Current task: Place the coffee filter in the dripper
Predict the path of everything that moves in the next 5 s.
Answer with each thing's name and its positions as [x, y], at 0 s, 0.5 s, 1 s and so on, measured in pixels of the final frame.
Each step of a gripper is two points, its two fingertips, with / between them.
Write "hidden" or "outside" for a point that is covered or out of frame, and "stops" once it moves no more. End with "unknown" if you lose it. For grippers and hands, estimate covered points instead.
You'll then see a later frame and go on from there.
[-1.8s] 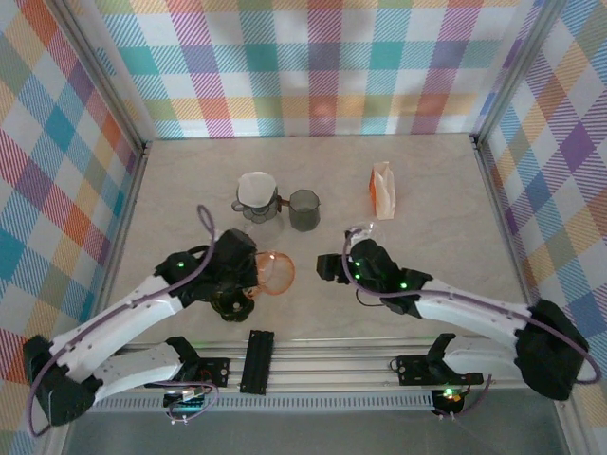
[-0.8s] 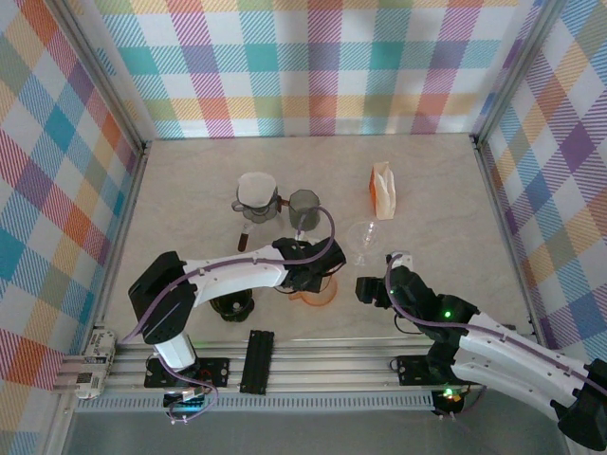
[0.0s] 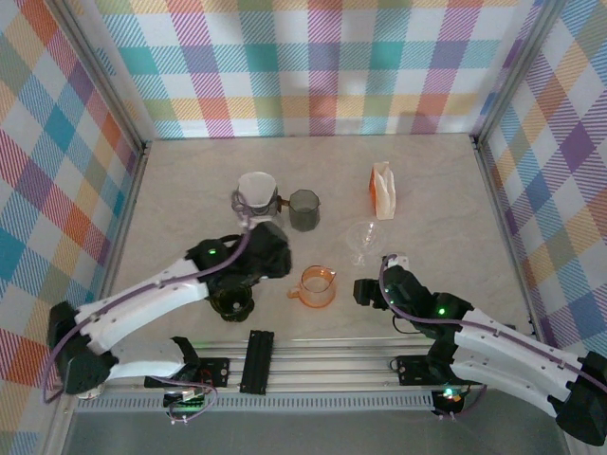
dark green dripper: [232, 299] [232, 299] [232, 299] [237, 296] [240, 295] [275, 273] [310, 266] [318, 267] stops
robot's left gripper: [263, 259]/[284, 258] [214, 294]/[228, 287] [207, 311]/[219, 303] [216, 306]/[221, 303] [222, 298]/[223, 298] [246, 271]/[247, 271] [295, 264]/[295, 264] [299, 263]/[300, 263] [298, 265]/[299, 265] [282, 264]/[309, 260] [269, 260]/[300, 256]
robot's right gripper: [359, 284]/[387, 284] [357, 284]/[385, 283] [358, 282]/[385, 282] [358, 282]/[385, 282] [358, 282]/[385, 282] [360, 282]/[388, 283] [364, 283]/[392, 284] [366, 284]/[393, 286] [366, 284]/[393, 286] [365, 285]/[393, 287] [369, 250]/[398, 254]

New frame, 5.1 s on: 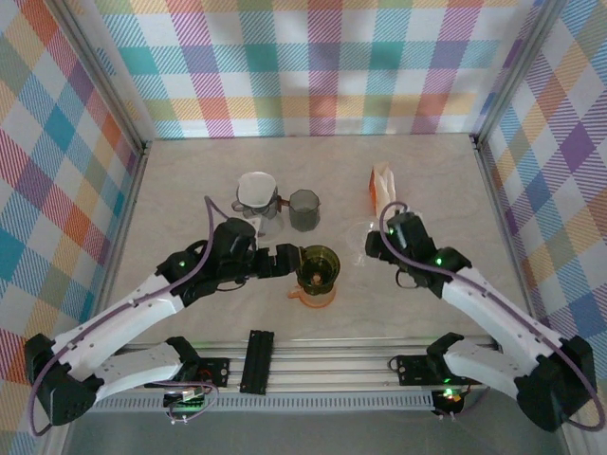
white paper coffee filter: hidden hidden hidden hidden hidden hidden hidden [381, 194] [350, 250] [332, 259] [322, 265]
robot's left gripper: [266, 260]/[297, 256] [254, 268]/[284, 264] [256, 269]/[286, 264] [255, 268]/[286, 264] [255, 268]/[285, 263] [254, 268]/[285, 263] [253, 270]/[284, 264] [248, 271]/[278, 265] [245, 275]/[276, 269] [248, 274]/[279, 268] [251, 277]/[282, 271]
robot's right gripper: [373, 240]/[401, 245] [377, 202]/[391, 203] [371, 186]/[381, 187] [373, 186]/[380, 186] [375, 181]/[378, 181] [377, 183]/[377, 183] [385, 179]/[386, 179] [381, 195]/[381, 195] [354, 254]/[354, 254] [330, 255]/[330, 255] [313, 265]/[313, 264]

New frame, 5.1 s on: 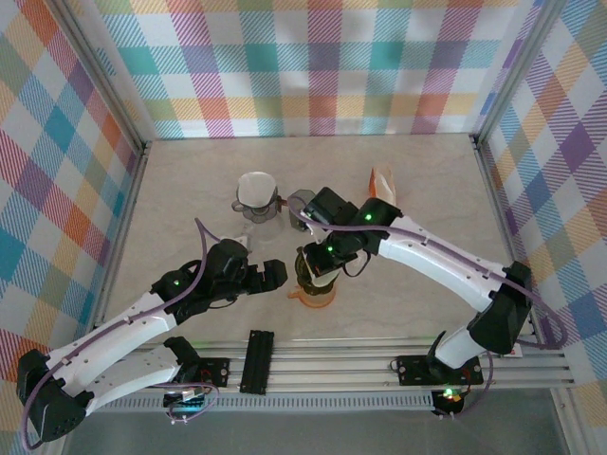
robot's left gripper: [252, 277]/[282, 271] [257, 271]/[286, 266] [285, 255]/[300, 254] [284, 263]/[299, 263] [285, 263]/[299, 262] [285, 263]/[299, 263] [287, 264]/[302, 263] [293, 265]/[297, 264] stops
robot's right gripper: [313, 267]/[314, 267] [309, 268]/[324, 262] [326, 264]/[348, 255] [335, 264]/[341, 262] [321, 265]/[350, 254] [315, 269]/[343, 258] stops

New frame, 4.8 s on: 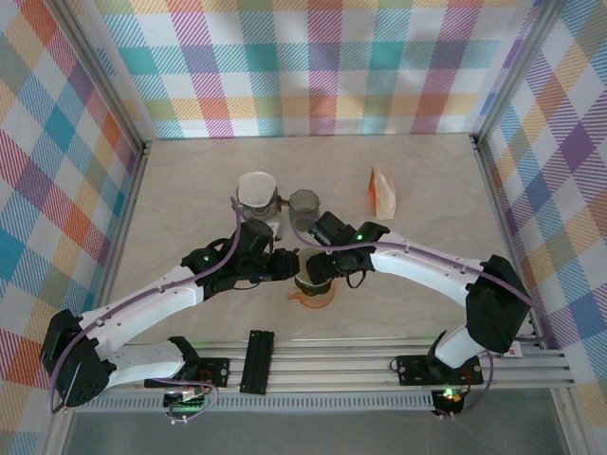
orange glass pitcher: [316, 287] [316, 287] [316, 287] [316, 287] [316, 287] [315, 287] [314, 287] [308, 286] [284, 280] [269, 277] [269, 277]
dark green dripper: [315, 270] [315, 270] [315, 270] [315, 270] [315, 270] [314, 270] [314, 269] [307, 268] [279, 261] [263, 257] [263, 257]
white paper coffee filter: [314, 266] [314, 266] [314, 265] [314, 264] [314, 264] [313, 264] [313, 264] [306, 262] [278, 255] [261, 250] [261, 250]
robot's left gripper: [292, 266]/[299, 265] [293, 265]/[299, 264] [293, 265]/[300, 265] [283, 261]/[303, 259] [247, 256]/[277, 252] [232, 261]/[263, 256] [228, 268]/[258, 263] [219, 270]/[250, 263] [209, 273]/[240, 265] [201, 273]/[232, 264] [202, 270]/[234, 261]
robot's right gripper: [317, 273]/[344, 263] [317, 272]/[345, 262] [321, 262]/[350, 253] [350, 275]/[379, 269] [351, 303]/[366, 303] [340, 297]/[350, 298] [336, 293]/[344, 295] [329, 290]/[337, 292] [304, 279]/[312, 281] [287, 270]/[296, 273] [306, 251]/[327, 254]

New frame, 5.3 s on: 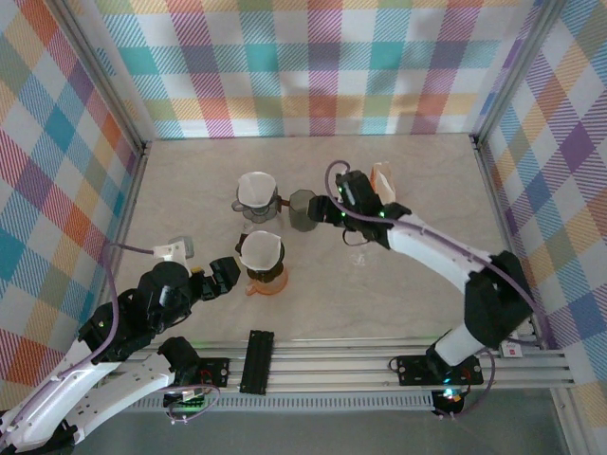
gray glass pitcher with wooden handle: [303, 209] [303, 209] [305, 213] [310, 229] [319, 254] [337, 284] [344, 292] stops
clear glass dripper: [365, 241] [365, 241] [365, 241] [365, 241] [365, 241] [365, 241] [365, 241] [365, 241] [363, 240] [362, 238] [356, 254]
robot's right gripper: [313, 208]/[337, 212] [303, 197]/[326, 199] [315, 205]/[324, 205] [324, 223]/[329, 223] [333, 245]/[338, 244] [353, 278]/[358, 277] [353, 281]/[369, 279] [366, 244]/[387, 248] [372, 239]/[384, 242] [378, 237]/[380, 238] [378, 243]/[380, 244]

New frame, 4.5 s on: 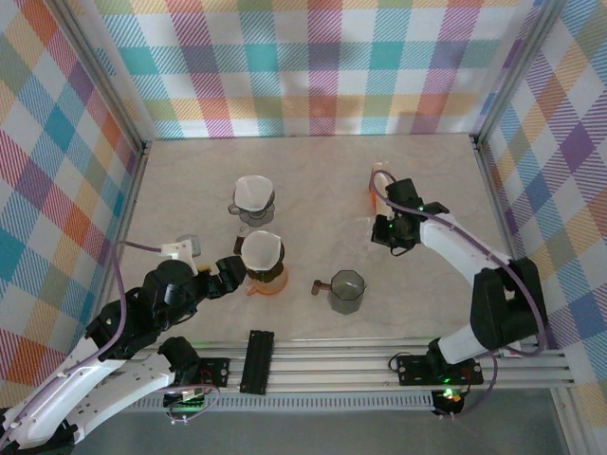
clear glass dripper: [362, 238] [356, 254] [350, 270] [350, 276] stops
robot's right gripper: [378, 237]/[380, 238] [379, 243]/[381, 243] [366, 269]/[368, 269] [365, 272]/[367, 272] [356, 273]/[373, 274] [358, 256]/[385, 257] [377, 219]/[394, 222] [372, 192]/[383, 194] [373, 183]/[382, 184] [379, 184]/[380, 184] [385, 184]/[386, 184]

